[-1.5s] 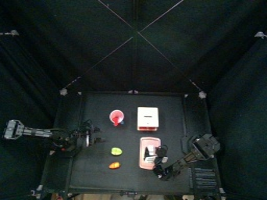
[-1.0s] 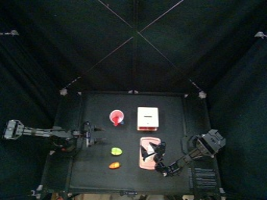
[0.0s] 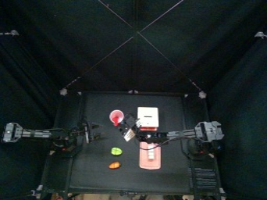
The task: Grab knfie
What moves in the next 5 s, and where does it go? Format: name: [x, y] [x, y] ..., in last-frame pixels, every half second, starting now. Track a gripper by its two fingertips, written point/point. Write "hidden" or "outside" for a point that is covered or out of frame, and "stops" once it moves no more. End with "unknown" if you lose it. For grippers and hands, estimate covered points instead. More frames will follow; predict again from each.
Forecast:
left gripper: [103, 126]/[106, 136] [100, 123]/[104, 133] [98, 121]/[101, 129] stops
right gripper: [119, 129]/[125, 123] [117, 125]/[122, 123] [115, 122]/[120, 123] [114, 119]/[119, 120] [114, 118]/[119, 120] [114, 118]/[120, 119] [115, 117]/[120, 119] [115, 117]/[120, 119] [116, 117]/[119, 118] stops

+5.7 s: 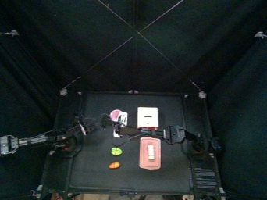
red plastic knife: [118, 117] [130, 120] [143, 123] [150, 127] [152, 133] [137, 147] [135, 150] [133, 145] [131, 138] [129, 132] [129, 132]
left gripper: [97, 120]/[101, 128] [97, 120]/[101, 128] [97, 120]/[101, 128] [97, 120]/[101, 129] [98, 121]/[101, 130] [103, 131]/[102, 141] [110, 140]/[107, 151] [112, 139]/[111, 150] [113, 137]/[114, 147] [114, 135]/[117, 144] [115, 134]/[121, 141]
right gripper: [119, 116]/[121, 117] [133, 119]/[135, 119] [146, 123]/[148, 124] [151, 128]/[153, 129] [153, 134]/[155, 135] [142, 147]/[143, 149] [141, 149]/[142, 151] [141, 144]/[141, 146] [140, 137]/[140, 139] [140, 132]/[140, 133] [140, 132]/[140, 133]

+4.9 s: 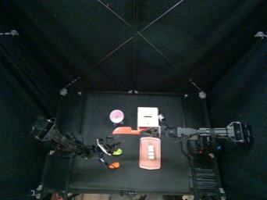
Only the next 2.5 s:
red plastic knife: [129, 132] [129, 132] [130, 132] [131, 133] [131, 135] [132, 136]
left gripper: [115, 135]/[121, 143] [116, 131]/[122, 136] [119, 131]/[121, 133] [120, 131]/[121, 133] stops
right gripper: [140, 132]/[140, 133] [140, 132]/[140, 134] [140, 133]/[140, 134] [141, 133]/[141, 135] [141, 134]/[141, 138] [142, 132]/[141, 140]

